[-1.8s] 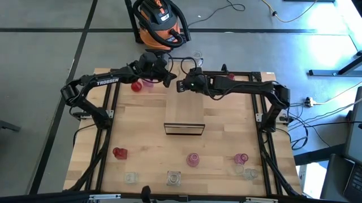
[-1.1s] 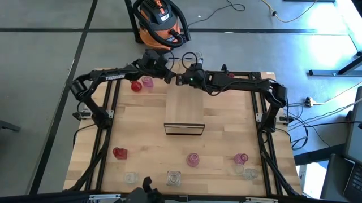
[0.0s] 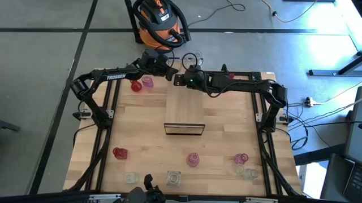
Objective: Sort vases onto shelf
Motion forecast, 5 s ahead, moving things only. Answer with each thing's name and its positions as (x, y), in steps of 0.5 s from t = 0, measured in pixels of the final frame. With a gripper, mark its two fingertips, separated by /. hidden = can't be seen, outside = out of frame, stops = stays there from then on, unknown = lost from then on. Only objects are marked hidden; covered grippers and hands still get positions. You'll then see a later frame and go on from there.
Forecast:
robot's left gripper: (178, 70)/(178, 71) (178, 70)/(178, 71) (178, 69)/(179, 69) (180, 72)/(180, 72) (179, 70)/(180, 71) (180, 67)/(180, 67) (179, 65)/(179, 65) (182, 68)/(182, 68) (180, 62)/(181, 63) (170, 59)/(170, 59) (139, 86)/(139, 86)
robot's right gripper: (178, 78)/(183, 79) (180, 70)/(184, 71) (182, 68)/(186, 68) (182, 66)/(187, 67) (184, 59)/(189, 59) (186, 56)/(191, 56) (185, 58)/(191, 58) (190, 55)/(196, 55) (190, 55)/(196, 55) (194, 54)/(199, 54) (195, 52)/(201, 51)

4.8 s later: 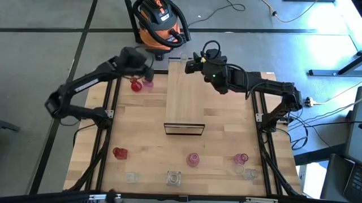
round red vase: (136, 86) (136, 86) (136, 86) (136, 86) (140, 84) (150, 79) (163, 81) (171, 87) (172, 87) (170, 90) (170, 91)
robot's left gripper: (153, 71)/(154, 72) (134, 80)/(135, 81) (130, 77)/(133, 80) (129, 77)/(133, 80) (130, 84)/(131, 84) (138, 84)/(138, 84) (159, 78)/(159, 78) (168, 83)/(169, 84) (168, 82)/(168, 83) (169, 80)/(170, 82) (168, 70)/(169, 73)
robot's right gripper: (195, 53)/(201, 52) (192, 52)/(198, 51) (187, 57)/(192, 56) (187, 58)/(192, 56) (186, 59)/(191, 57) (189, 63)/(194, 61) (196, 62)/(201, 60) (211, 64)/(216, 62) stops

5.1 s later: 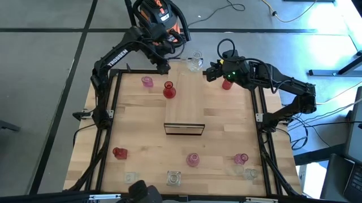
round red vase: (170, 91) (170, 91) (175, 89) (180, 88) (187, 85) (192, 83) (194, 82) stops
robot's left gripper: (165, 67)/(166, 69) (155, 86)/(156, 87) (165, 91)/(166, 91) (176, 87)/(176, 87) (184, 81)/(184, 81) (187, 79)/(188, 79) (191, 77)/(192, 78) (191, 74)/(192, 75) (179, 74)/(179, 75) (165, 75)/(165, 76) (165, 75)/(166, 76)
robot's right gripper: (212, 63)/(217, 61) (212, 63)/(217, 61) (213, 62)/(218, 60) (212, 63)/(217, 61) (210, 63)/(216, 62) (210, 64)/(215, 62) (210, 64)/(215, 62) (210, 64)/(215, 62) (225, 65)/(231, 65) (228, 73)/(234, 73) (231, 71)/(237, 72)

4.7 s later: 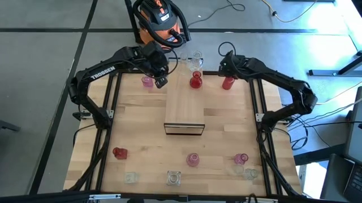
round red vase: (196, 81) (196, 81) (196, 81) (196, 81) (196, 81) (196, 81) (196, 81) (187, 81) stops
tall red bottle vase: (228, 81) (228, 81) (227, 82) (226, 82) (223, 81) (218, 80) (212, 80) (201, 80) (198, 76) stops
robot's left gripper: (165, 75)/(166, 76) (165, 75)/(166, 76) (166, 74)/(166, 75) (166, 74)/(166, 75) (166, 74)/(167, 75) (167, 82)/(167, 83) (172, 85)/(173, 86) (173, 84)/(174, 85) stops
robot's right gripper: (230, 72)/(237, 73) (229, 74)/(235, 75) (226, 78)/(232, 79) (228, 78)/(230, 78) (225, 76)/(228, 76) (221, 68)/(224, 68) (215, 74)/(217, 74) (205, 75)/(207, 74) (200, 72)/(202, 71) (198, 74)/(200, 73) (195, 75)/(199, 73)

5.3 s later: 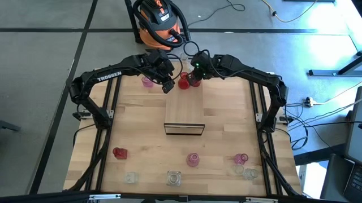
square pink vase: (148, 82) (148, 82) (148, 82) (148, 82) (147, 83) (147, 84) (152, 91) (164, 97) (174, 96) (176, 95) (176, 94)
robot's left gripper: (174, 82)/(175, 83) (172, 80)/(172, 81) (154, 75)/(154, 76) (145, 73)/(146, 73) (144, 76)/(146, 78) (145, 79)/(145, 80) (145, 87)/(146, 88) (162, 89)/(162, 90) (171, 91)/(171, 92) (170, 87)/(170, 90) (170, 88)/(171, 90)
robot's right gripper: (194, 75)/(199, 72) (197, 71)/(202, 69) (209, 61)/(214, 59) (210, 60)/(215, 58) (209, 61)/(214, 59) (209, 61)/(214, 60) (210, 60)/(215, 58) (211, 62)/(216, 61) (215, 66)/(220, 65) (215, 65)/(220, 63) (213, 68)/(218, 66)

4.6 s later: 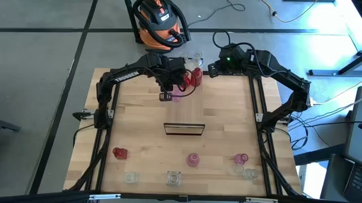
robot's right gripper: (215, 65)/(220, 63) (211, 72)/(216, 71) (186, 93)/(190, 93) (181, 100)/(184, 102) (184, 94)/(187, 97) (177, 95)/(180, 98) (178, 95)/(180, 98) (180, 94)/(183, 97) (181, 91)/(184, 94) (181, 92)/(183, 95) (180, 97)/(183, 101)

